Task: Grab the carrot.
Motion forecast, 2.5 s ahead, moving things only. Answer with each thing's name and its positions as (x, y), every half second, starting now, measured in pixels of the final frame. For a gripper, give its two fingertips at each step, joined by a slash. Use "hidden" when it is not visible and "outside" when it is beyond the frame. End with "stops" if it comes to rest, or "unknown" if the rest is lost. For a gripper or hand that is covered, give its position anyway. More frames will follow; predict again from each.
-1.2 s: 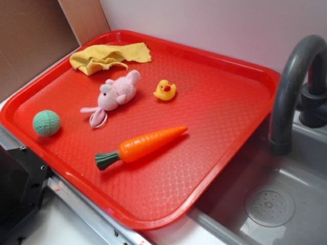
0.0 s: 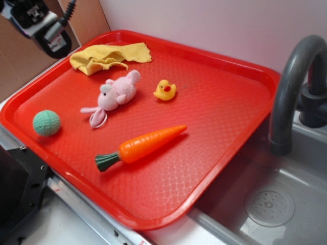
orange toy carrot: (142, 146) (142, 146) (142, 146) (142, 146) (143, 149) (144, 153)
black robot gripper: (59, 56)/(21, 32) (107, 105)/(74, 74) (140, 146)/(112, 110) (149, 175)/(125, 136) (151, 179)/(130, 145) (151, 178)/(133, 148)

